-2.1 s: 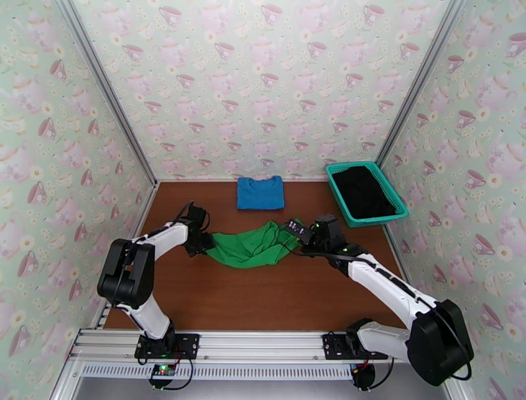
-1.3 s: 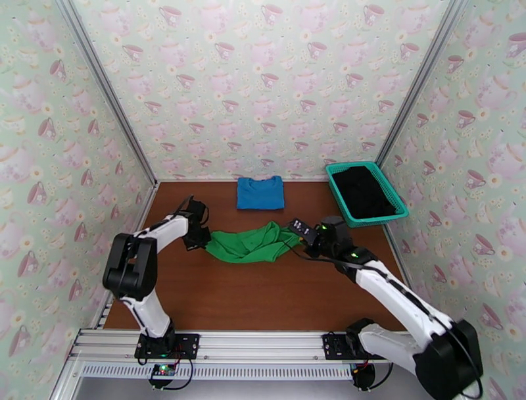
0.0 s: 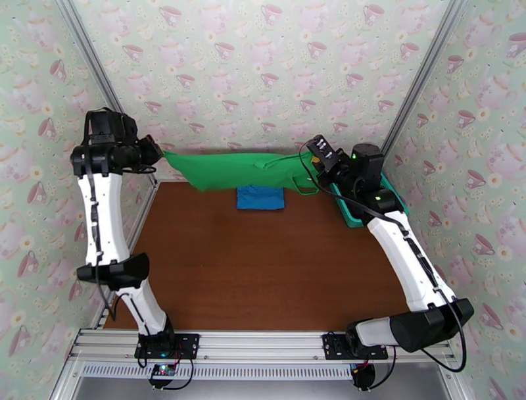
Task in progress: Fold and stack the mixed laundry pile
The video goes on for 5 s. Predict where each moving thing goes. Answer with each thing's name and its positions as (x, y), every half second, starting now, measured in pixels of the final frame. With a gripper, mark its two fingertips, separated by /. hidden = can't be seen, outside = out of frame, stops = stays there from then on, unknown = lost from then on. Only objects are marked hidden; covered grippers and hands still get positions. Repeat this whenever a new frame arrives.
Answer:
green tank top: (240, 170) (237, 210) (235, 242) (237, 245) (237, 245) (237, 245) (241, 258) stops
left gripper: (164, 153)/(164, 153) (169, 212)/(169, 212) (174, 262)/(174, 262) (178, 276)/(178, 276) (178, 276)/(178, 276) (178, 276)/(178, 276) (178, 280)/(178, 280) (179, 285)/(179, 285) (181, 271)/(181, 271) (190, 255)/(182, 267) (194, 224)/(181, 241)
right gripper: (312, 159)/(312, 159) (295, 216)/(295, 216) (281, 263)/(282, 260) (279, 281)/(287, 256) (256, 296)/(260, 276) (256, 291)/(257, 280) (257, 311)/(257, 309) (258, 307)/(258, 307) (261, 294)/(261, 294) (258, 291)/(263, 284) (265, 260)/(279, 246)

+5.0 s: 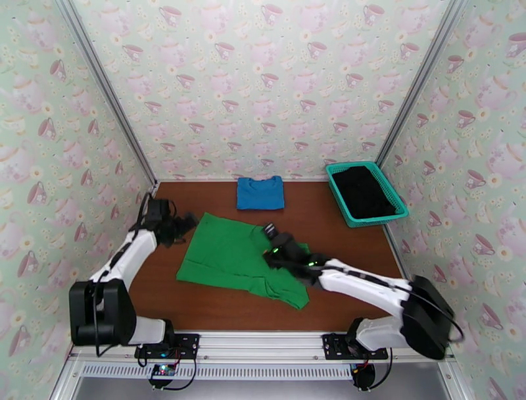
left gripper: (194, 224)/(181, 241) (208, 216)/(194, 222) (212, 213)/(201, 215) (209, 215)/(203, 216) (208, 217)/(205, 217) (207, 218)/(205, 218) (206, 218)/(205, 218) (205, 218)/(204, 218) (205, 218)/(203, 218) (205, 218)/(203, 218) (201, 215)/(200, 215)
right gripper: (265, 260)/(279, 246) (269, 246)/(282, 234) (270, 241)/(282, 231) (270, 243)/(282, 233) (267, 236)/(280, 230) (265, 227)/(277, 226) (265, 229)/(275, 227) (265, 230)/(274, 229) (264, 230)/(272, 229) (267, 227)/(270, 227) (269, 228)/(271, 228)

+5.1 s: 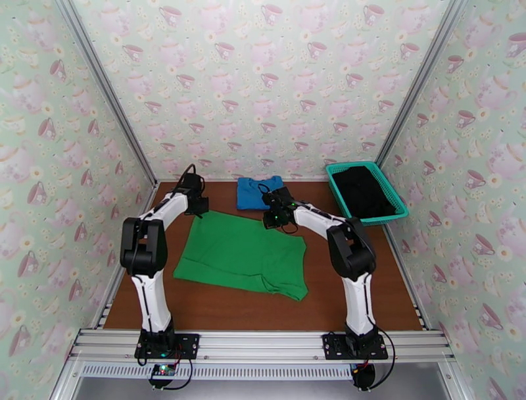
green tank top: (241, 255) (240, 259) (240, 263) (243, 265) (245, 266) (245, 267) (245, 262) (254, 250) stops
left gripper: (201, 214)/(199, 214) (198, 227)/(198, 227) (197, 237)/(196, 237) (199, 234)/(195, 238) (200, 232)/(194, 239) (193, 214)/(182, 230) (194, 219)/(182, 236) (200, 243)/(192, 259) (200, 242)/(194, 254) (200, 242)/(196, 248) (200, 242)/(198, 243)
right gripper: (270, 228)/(271, 228) (266, 244)/(268, 244) (263, 258)/(265, 258) (264, 262)/(268, 261) (265, 265)/(270, 264) (286, 263)/(292, 261) (290, 253)/(292, 253) (302, 219)/(305, 220) (261, 246)/(265, 241) (220, 274)/(225, 263) (192, 289)/(198, 276)

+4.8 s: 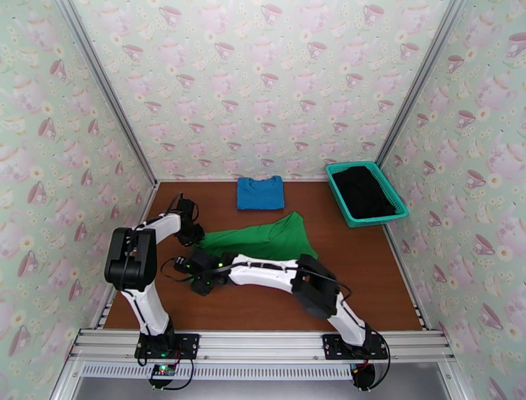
green tank top: (256, 250) (256, 250) (257, 249) (266, 247) (270, 247) (272, 248) (272, 248) (271, 246) (271, 247) (273, 251) (274, 254)
left gripper: (200, 242)/(197, 244) (200, 242)/(200, 242) (200, 241)/(200, 241) (215, 230)/(215, 230) (240, 229)/(239, 229) (261, 221)/(253, 223) (253, 228)/(238, 231) (244, 233)/(232, 234) (243, 233)/(234, 235) (241, 239)/(232, 242) (240, 244)/(231, 250)
right gripper: (196, 291)/(201, 276) (186, 287)/(194, 277) (194, 279)/(194, 279) (215, 272)/(215, 272) (244, 274)/(245, 273) (264, 273)/(270, 269) (276, 269)/(286, 264) (278, 269)/(285, 266) (274, 260)/(281, 258) (273, 246)/(280, 245) (271, 232)/(280, 231)

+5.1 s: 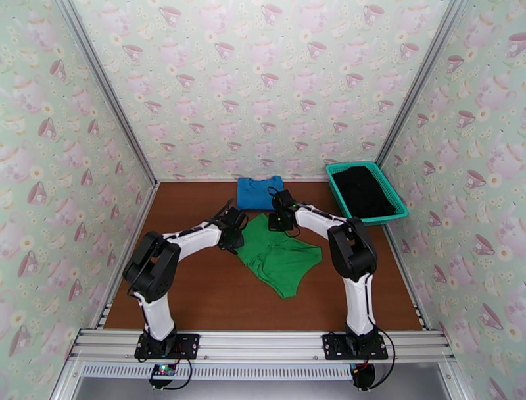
green tank top: (275, 255) (271, 257) (268, 259) (265, 261) (265, 261) (265, 260) (265, 258) (265, 246) (265, 240) stops
left gripper: (239, 245)/(231, 251) (236, 228)/(238, 244) (233, 211)/(245, 236) (237, 215)/(247, 251) (233, 287)/(226, 313) (239, 295)/(233, 308) (244, 294)/(244, 294) (244, 265)/(244, 265) (241, 234)/(241, 234) (243, 224)/(244, 226) (243, 213)/(244, 223)
right gripper: (270, 229)/(279, 228) (278, 238)/(288, 227) (286, 248)/(296, 225) (297, 269)/(300, 236) (307, 313)/(296, 289) (305, 313)/(293, 291) (294, 292)/(294, 292) (293, 263)/(293, 263) (289, 231)/(289, 231) (286, 223)/(286, 220) (287, 212)/(288, 197)

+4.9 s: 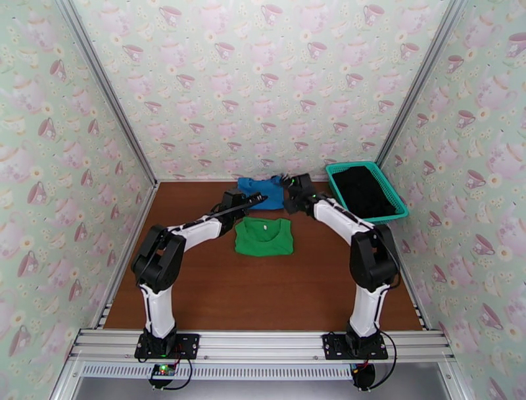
green tank top: (264, 237) (264, 237) (264, 237) (264, 236) (263, 227) (262, 214) (261, 201) (261, 193) stops
left gripper: (243, 210)/(246, 220) (242, 224)/(239, 236) (242, 234)/(238, 244) (245, 239)/(243, 243) (243, 229)/(242, 231) (242, 215)/(241, 218) (243, 203)/(240, 209) (244, 189)/(237, 199) (241, 174)/(230, 186) (240, 206)/(227, 217) (238, 212)/(225, 223)
right gripper: (288, 208)/(288, 193) (284, 226)/(289, 216) (283, 236)/(289, 229) (282, 237)/(284, 234) (281, 226)/(281, 224) (279, 212)/(281, 209) (277, 201)/(280, 197) (287, 186)/(295, 182) (337, 163)/(351, 168) (346, 198)/(359, 207) (348, 202)/(356, 207)

